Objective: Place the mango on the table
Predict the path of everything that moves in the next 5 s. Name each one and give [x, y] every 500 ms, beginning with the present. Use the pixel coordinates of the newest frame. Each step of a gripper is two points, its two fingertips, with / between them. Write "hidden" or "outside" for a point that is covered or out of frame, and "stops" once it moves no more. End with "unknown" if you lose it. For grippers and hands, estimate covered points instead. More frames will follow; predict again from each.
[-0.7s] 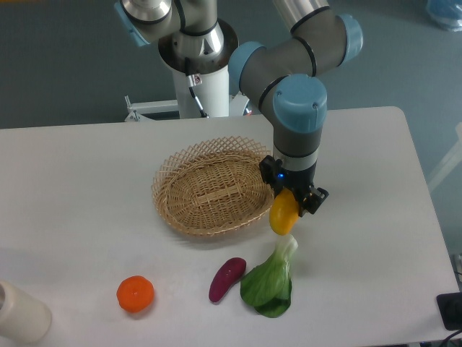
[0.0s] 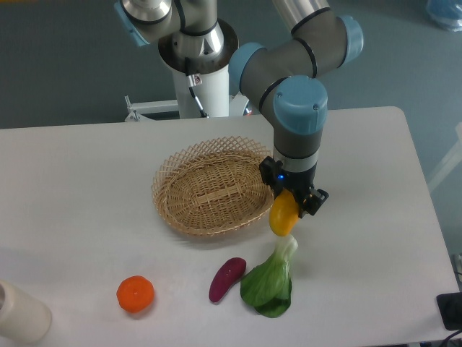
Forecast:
yellow mango: [286, 210] [278, 218] [253, 230] [204, 239] [152, 241] [135, 236] [139, 234] [137, 243] [132, 249] stops
gripper: [297, 213]/[281, 202] [295, 216]/[279, 205] [268, 232]/[252, 220] [207, 246]/[194, 232] [152, 248]/[142, 233] [137, 240]/[127, 225] [141, 241]/[127, 223] [142, 245]/[121, 218] [149, 250]/[126, 223] [222, 259]/[192, 234] [277, 254]/[244, 229]

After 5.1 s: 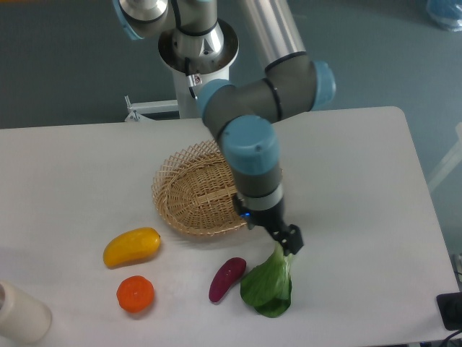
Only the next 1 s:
gripper: [290, 251]/[257, 226] [314, 246]/[282, 221] [337, 240]/[304, 214]

